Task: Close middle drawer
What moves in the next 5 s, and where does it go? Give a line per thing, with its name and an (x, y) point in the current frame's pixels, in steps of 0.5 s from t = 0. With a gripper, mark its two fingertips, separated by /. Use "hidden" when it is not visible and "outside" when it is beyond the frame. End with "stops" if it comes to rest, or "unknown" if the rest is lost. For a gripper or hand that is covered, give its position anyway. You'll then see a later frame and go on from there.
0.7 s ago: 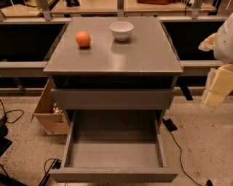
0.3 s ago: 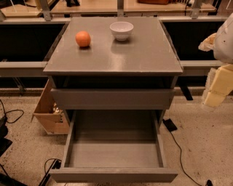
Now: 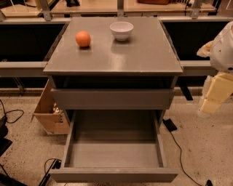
robot gripper with yellow fingers: (198, 54)/(202, 114) (192, 81)/(191, 142) (183, 107)/(176, 171) (175, 133)/(171, 182) (168, 148)/(166, 185) (161, 158)/(161, 185) (154, 177)/(154, 185) (149, 184)/(149, 185) (142, 185)/(143, 185) (137, 185)/(138, 185) (134, 182)/(135, 185)

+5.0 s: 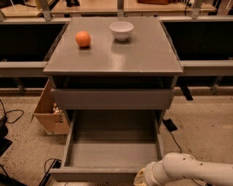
gray middle drawer: (114, 144) (114, 140) (114, 136) (114, 132) (114, 127) (114, 123) (114, 115) (114, 114) (114, 110) (114, 107) (114, 106)
robot gripper with yellow fingers: (134, 182)/(135, 185) (134, 179)/(135, 182) (134, 176)/(135, 178) (134, 171)/(134, 174) (133, 165)/(134, 168) (133, 155)/(133, 158) (133, 145)/(133, 147) (127, 143)/(127, 146) (125, 138)/(126, 140) (124, 133)/(125, 135) (124, 131)/(125, 134)

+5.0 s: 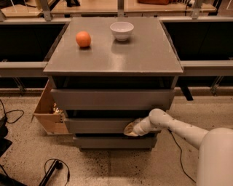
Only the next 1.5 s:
robot gripper with yellow fingers: (124, 131)/(125, 134) (126, 136)/(126, 139) (128, 141)/(128, 144) (129, 144)/(129, 147)

